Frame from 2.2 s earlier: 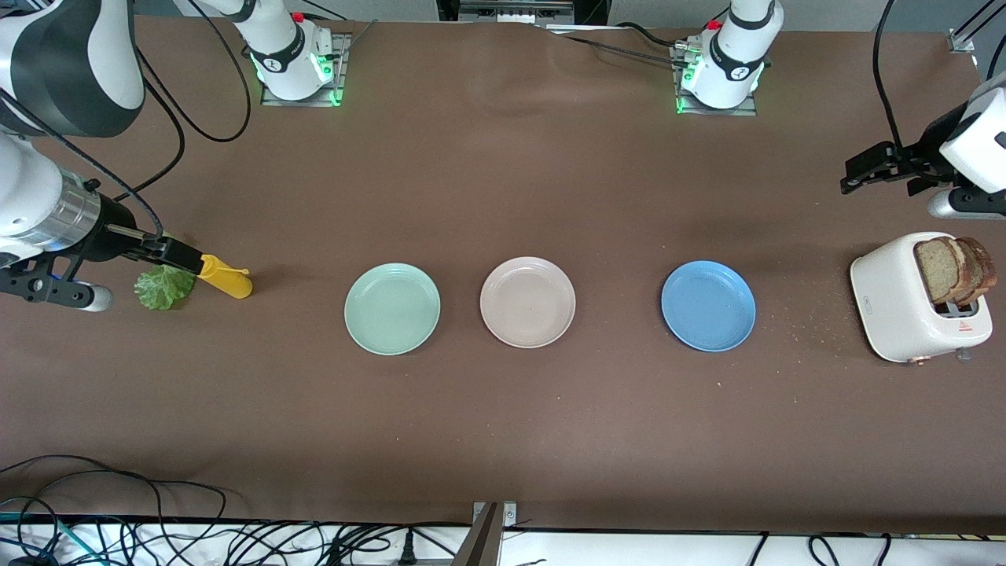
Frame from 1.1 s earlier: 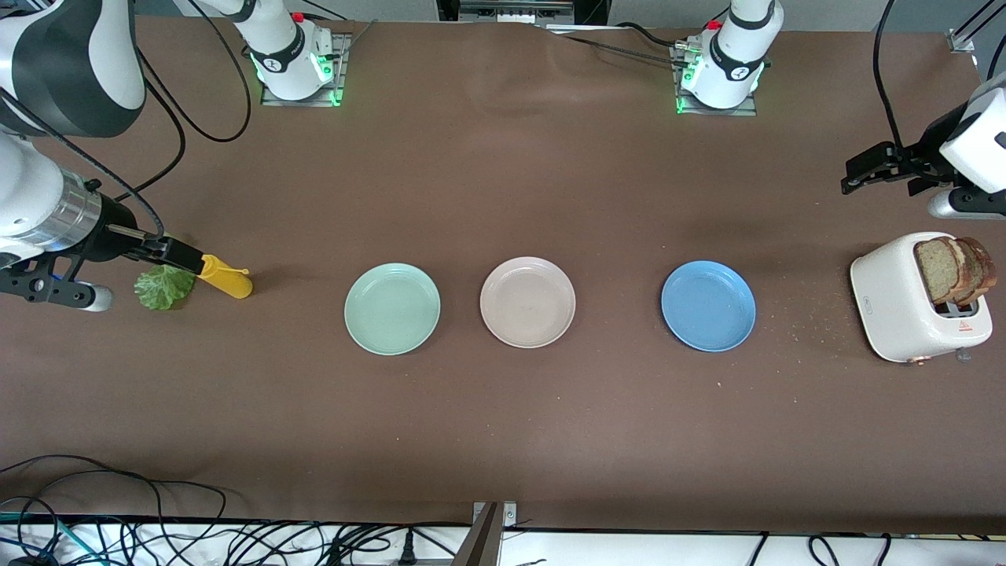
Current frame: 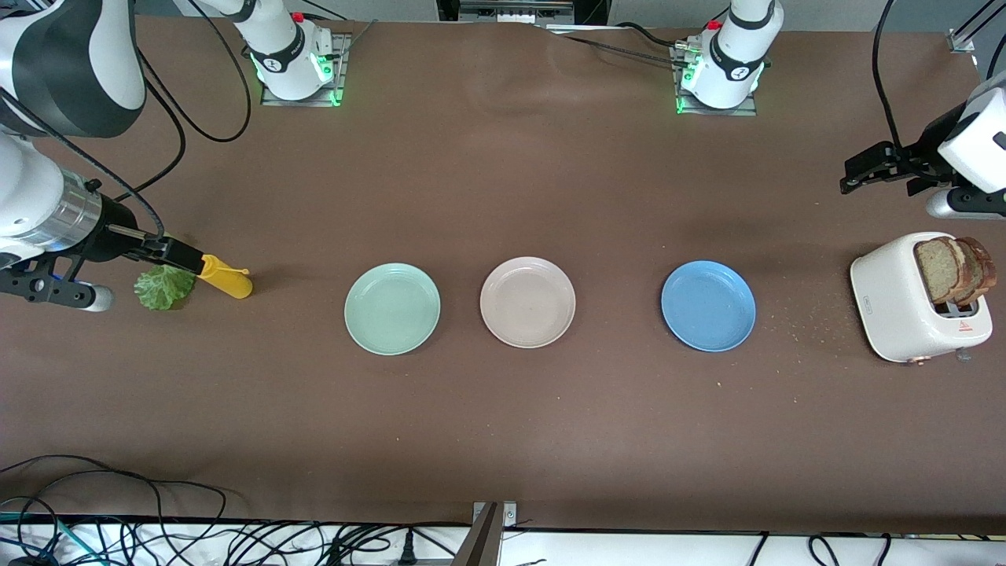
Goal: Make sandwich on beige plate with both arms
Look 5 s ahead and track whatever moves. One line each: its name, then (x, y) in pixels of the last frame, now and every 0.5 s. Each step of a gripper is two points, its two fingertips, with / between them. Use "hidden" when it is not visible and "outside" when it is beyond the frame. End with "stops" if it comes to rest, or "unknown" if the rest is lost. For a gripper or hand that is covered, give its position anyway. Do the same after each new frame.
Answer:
robot's left gripper: (844, 187)/(905, 189) (844, 187)/(905, 189) (843, 188)/(904, 190) (841, 190)/(902, 192) (841, 190)/(902, 192) (842, 190)/(903, 192) (842, 190)/(903, 192) (842, 190)/(903, 192) (842, 190)/(903, 192) (850, 191)/(912, 192) (856, 204)/(919, 203)
robot's right gripper: (141, 255)/(197, 268) (141, 255)/(197, 268) (141, 255)/(197, 268) (141, 255)/(197, 268) (141, 255)/(197, 268) (141, 255)/(197, 268) (146, 255)/(203, 267) (164, 255)/(220, 266) stops

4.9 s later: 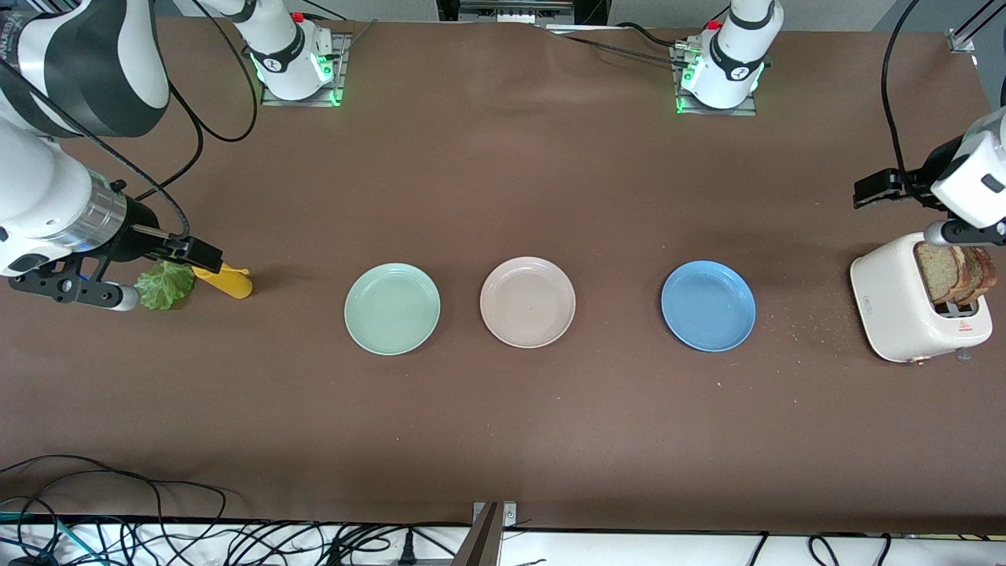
light brown bread slice: (940, 269) (940, 269) (940, 269) (940, 269) (940, 269) (940, 269) (940, 269) (942, 272) (898, 266) (853, 261) (733, 269)
robot's left gripper: (857, 201)/(920, 199) (854, 222)/(912, 219) (902, 228)/(965, 220) (925, 262)/(986, 257) (918, 277)/(975, 273) (925, 274)/(974, 270) (932, 271)/(954, 269) (955, 270)/(963, 270) (969, 260)/(976, 261) (874, 253)/(879, 255) (735, 259)/(737, 261)

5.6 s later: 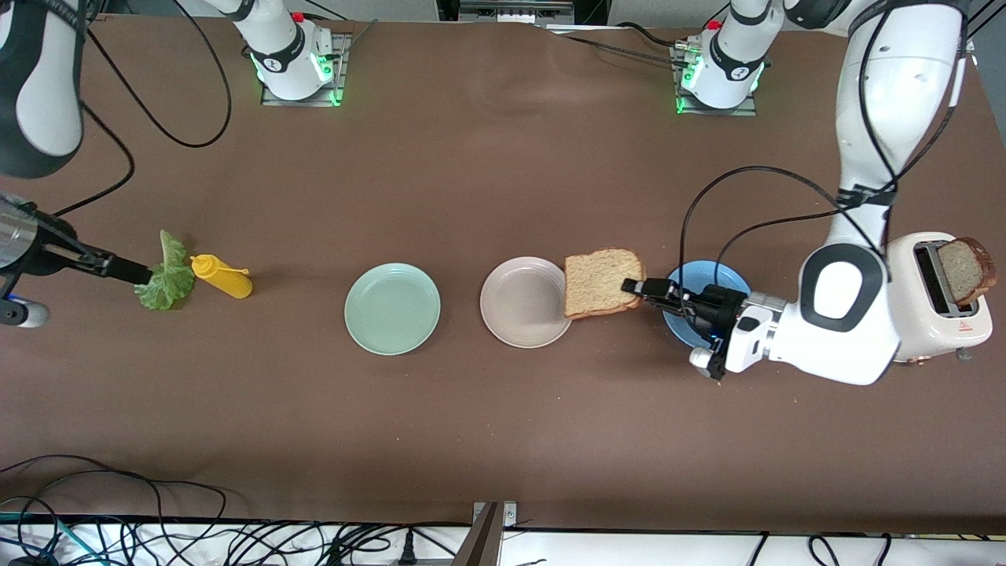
light brown bread slice: (604, 283) (574, 290) (552, 297) (537, 305) stops
green lettuce leaf: (165, 275) (165, 275) (165, 275) (165, 275) (165, 275) (163, 275) (161, 276) (147, 284) (110, 291) (154, 307) (306, 310)
robot's left gripper: (622, 283)/(624, 285) (595, 290)/(596, 291) (567, 299)/(568, 300) (557, 305)/(558, 306) (552, 302)/(553, 304) (549, 300)/(552, 302) (552, 299)/(564, 310) (561, 302)/(577, 312) (593, 310)/(615, 319) (671, 323)/(699, 325) (796, 304)/(832, 305)
robot's right gripper: (91, 262)/(145, 278) (82, 274)/(130, 289) (110, 255)/(155, 269) (128, 254)/(170, 265) (132, 257)/(172, 267) (147, 260)/(177, 268) (162, 264)/(168, 266) (154, 271)/(158, 272) (110, 275)/(114, 275) (136, 285)/(141, 284) (294, 278)/(298, 276)

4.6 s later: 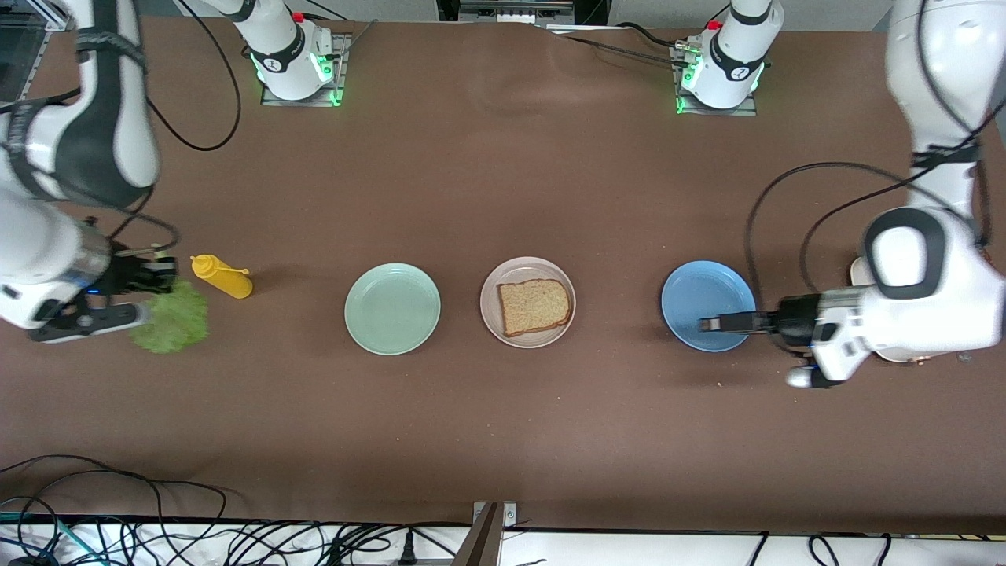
green lettuce leaf: (170, 311) (341, 310) (448, 317) (487, 321) (516, 318) (516, 318) (514, 319) (520, 318) stops
robot's left gripper: (705, 323)/(731, 324) (809, 301)/(850, 302) (866, 274)/(918, 275) (864, 265)/(917, 268) (866, 249)/(920, 254) (859, 241)/(913, 245) (858, 240)/(912, 244) (849, 241)/(904, 244) (843, 241)/(898, 244) stops
robot's right gripper: (164, 288)/(168, 287) (329, 277)/(332, 276) (443, 284)/(447, 283) (496, 295)/(499, 296) (529, 301)/(531, 303) (528, 310)/(530, 313) (529, 308)/(531, 310) (532, 301)/(539, 317) (513, 295)/(528, 333) (414, 279)/(445, 316) (246, 259)/(295, 284)

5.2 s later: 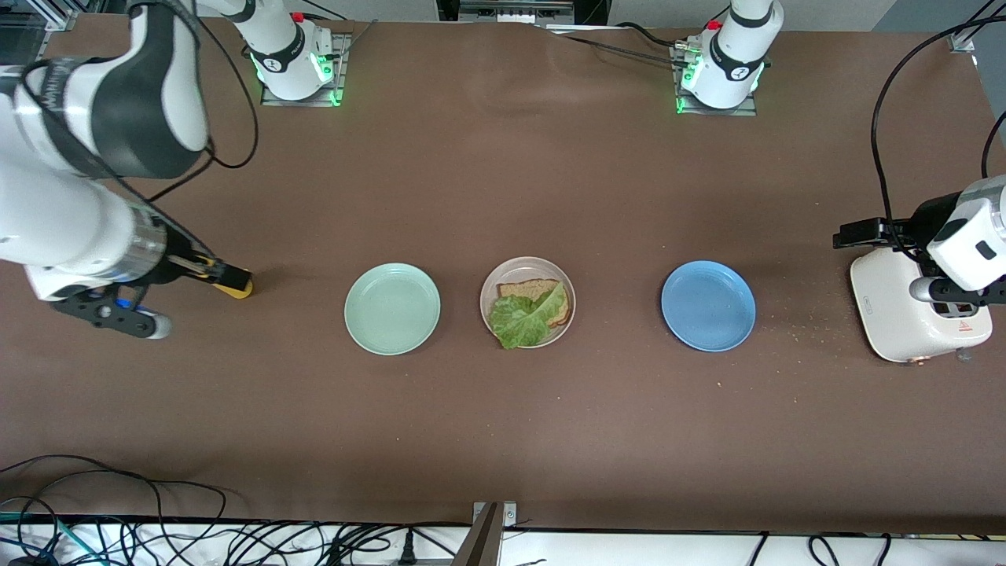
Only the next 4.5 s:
robot's right gripper: (193, 262)/(247, 281) (155, 266)/(213, 279) (137, 271)/(195, 274) (94, 276)/(144, 254) (107, 273)/(135, 237) (150, 285)/(163, 242) (178, 298)/(188, 256) (211, 306)/(219, 266) (224, 303)/(232, 264) (239, 299)/(242, 280)

